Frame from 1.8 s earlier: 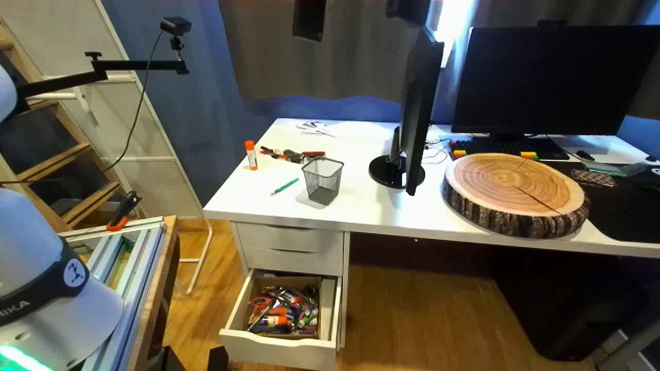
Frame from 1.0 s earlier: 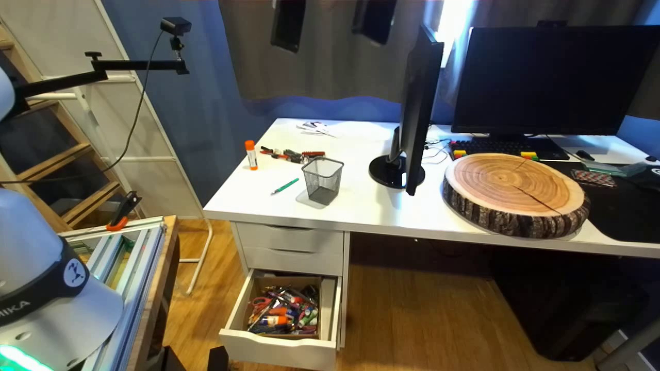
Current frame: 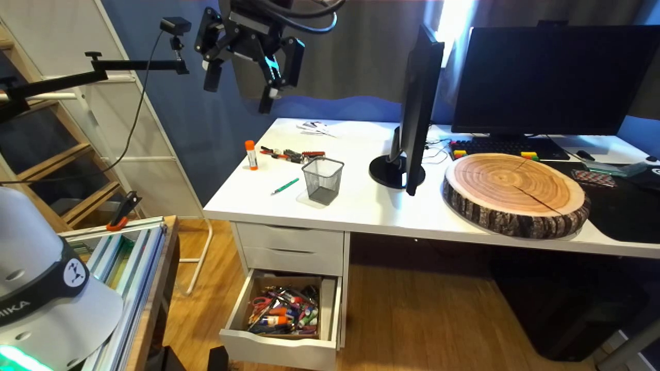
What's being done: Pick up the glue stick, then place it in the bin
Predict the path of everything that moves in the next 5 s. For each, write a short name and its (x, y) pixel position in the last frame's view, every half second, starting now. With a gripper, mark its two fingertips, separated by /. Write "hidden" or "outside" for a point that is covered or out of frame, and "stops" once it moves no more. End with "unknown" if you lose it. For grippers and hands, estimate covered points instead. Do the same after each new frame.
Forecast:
glue stick with orange cap: (252, 156) (252, 156) (252, 156) (252, 156) (252, 156) (252, 156) (252, 156) (252, 156) (252, 156) (253, 156) (271, 139)
gripper: (262, 113)/(213, 92) (263, 114)/(214, 93) (275, 125)/(232, 108) (260, 129)/(223, 121) (257, 131)/(224, 128) (260, 123)/(229, 125) (262, 126)/(234, 129) (266, 138)/(240, 140) (263, 144)/(240, 146) (262, 146)/(249, 147) (274, 136)/(265, 137)

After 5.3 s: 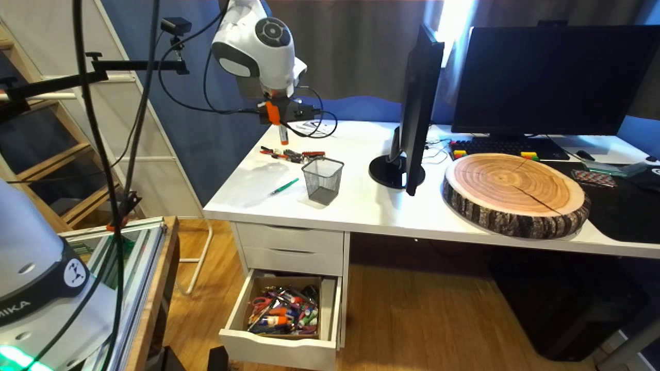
glue stick with orange cap: (282, 130) (303, 118) (319, 125) (319, 143) (318, 159) (321, 174) stops
gripper: (287, 120)/(278, 121) (308, 106)/(299, 108) (324, 114)/(314, 115) (324, 129)/(314, 129) (322, 148)/(313, 148) (327, 160)/(317, 160) (329, 165)/(311, 165) (338, 141)/(309, 143) (321, 126)/(292, 130) (287, 137)/(259, 140) (293, 158)/(267, 157)

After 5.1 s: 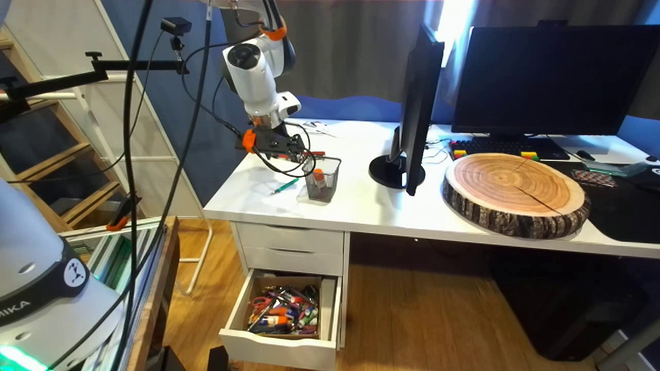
green pen: (285, 187) (285, 187) (285, 187) (285, 187) (285, 187) (285, 187) (285, 187) (285, 187) (285, 185) (282, 175) (271, 152)
gripper: (297, 160)/(271, 158) (297, 166)/(273, 161) (300, 171)/(277, 166) (299, 177)/(282, 173) (296, 177)/(291, 176) (297, 177)/(291, 175) (302, 180)/(284, 175) (300, 183)/(283, 178) (294, 183)/(289, 182) (290, 173)/(287, 173) (271, 146)/(268, 145)

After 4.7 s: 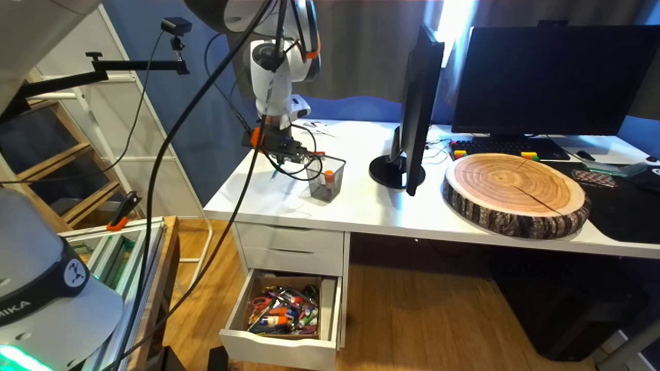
green pen: (279, 166) (267, 141) (295, 135) (322, 142) (326, 152) (323, 163) (323, 170) stops
gripper: (284, 163)/(281, 162) (267, 136)/(264, 136) (300, 124)/(296, 123) (333, 118)/(329, 117) (330, 130)/(326, 129) (327, 133)/(323, 132) (328, 141)/(324, 140) (334, 144)/(316, 140) (328, 136)/(300, 131) (308, 130)/(279, 126) (306, 123)/(277, 120)

